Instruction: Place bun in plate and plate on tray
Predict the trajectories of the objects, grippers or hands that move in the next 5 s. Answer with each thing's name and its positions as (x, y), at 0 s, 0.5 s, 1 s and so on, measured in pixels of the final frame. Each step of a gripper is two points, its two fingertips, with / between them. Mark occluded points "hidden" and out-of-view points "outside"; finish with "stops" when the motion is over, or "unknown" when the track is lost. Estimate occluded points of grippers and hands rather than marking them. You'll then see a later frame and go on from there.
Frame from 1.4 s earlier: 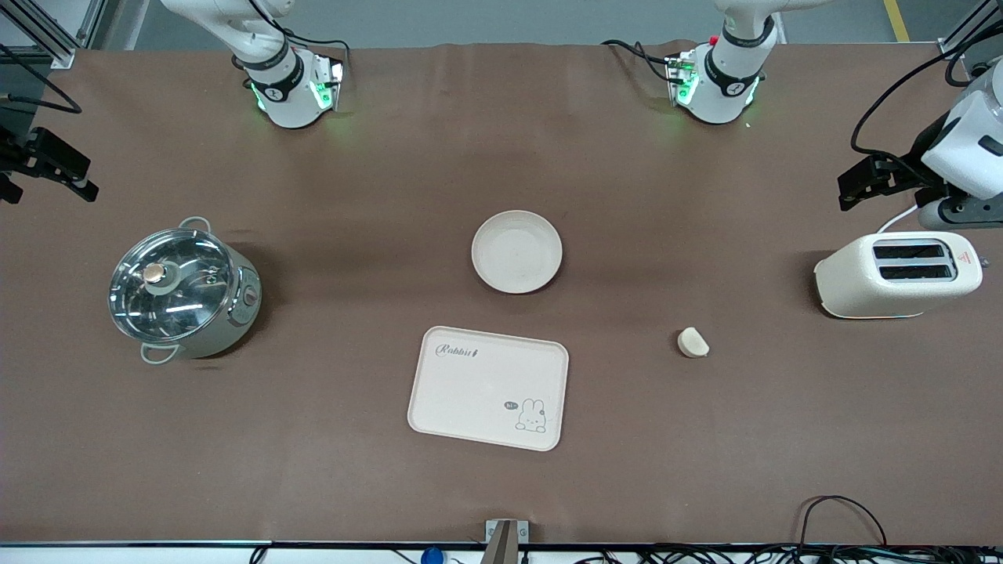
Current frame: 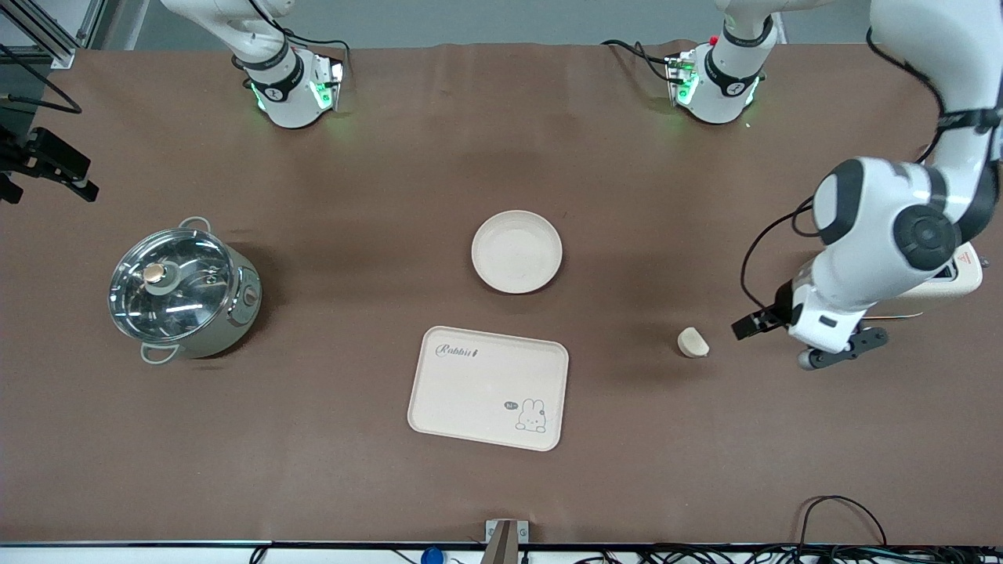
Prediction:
small white bun: (693, 342) (693, 342) (693, 342) (693, 342) hidden hidden hidden (519, 238) stops
robot's left gripper: (740, 334)/(784, 318) (679, 353)/(712, 331) (677, 354)/(701, 337) (672, 347)/(683, 339) (574, 294)/(586, 283) (521, 252)/(535, 241) (501, 253)/(525, 231) (539, 298)/(569, 265) (665, 348)/(703, 314) (757, 336)/(806, 309) (767, 333)/(822, 315)
robot's right gripper: (22, 197)/(93, 196) (22, 197)/(93, 196) (22, 197)/(93, 196) (22, 197)/(93, 196) (23, 197)/(93, 196) (35, 198)/(103, 195) (160, 244)/(217, 232) (300, 271)/(341, 266) (407, 268)/(442, 267) (443, 259)/(474, 259) (468, 253)/(479, 253)

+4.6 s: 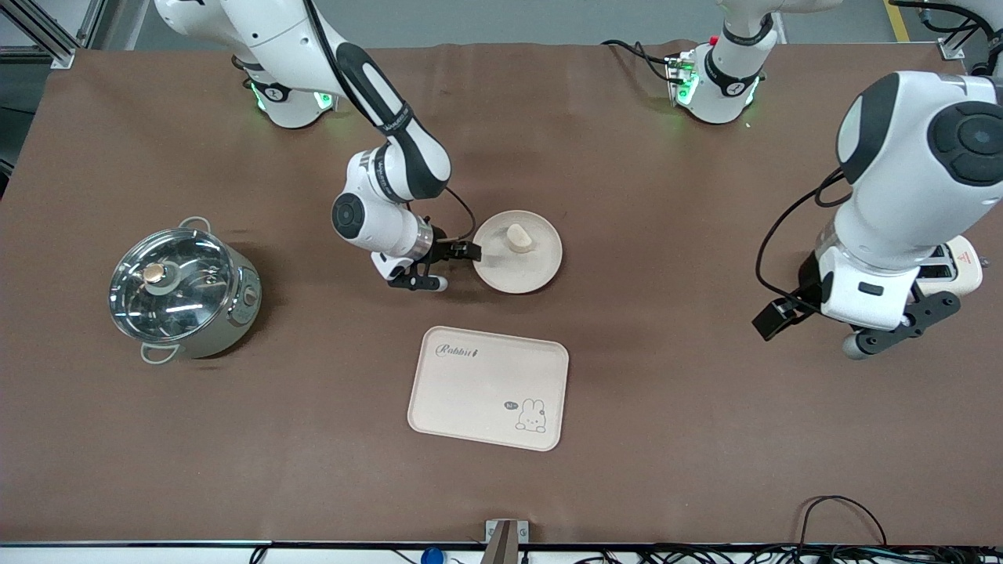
small white bun: (519, 238) (519, 238) (520, 270) (502, 330) (500, 368) stops
round cream plate: (517, 251) (517, 251) (513, 277) (494, 338) (492, 377) stops
robot's left gripper: (765, 335)/(815, 309) (769, 332)/(825, 315) (764, 321)/(821, 304) (758, 317)/(814, 301) (741, 318)/(797, 304) (744, 319)/(800, 305) (749, 317)/(804, 303) (670, 312)/(723, 302) (734, 284)/(796, 270) (820, 203)/(893, 192) (847, 186)/(917, 182)
robot's right gripper: (448, 256)/(478, 257) (470, 253)/(477, 253) (470, 267)/(471, 267) (449, 324)/(450, 324) (447, 365)/(449, 365) (431, 368)/(449, 372) (313, 374)/(354, 376) (161, 329)/(212, 332) (68, 241)/(128, 241) (65, 213)/(128, 212) (54, 212)/(119, 211)

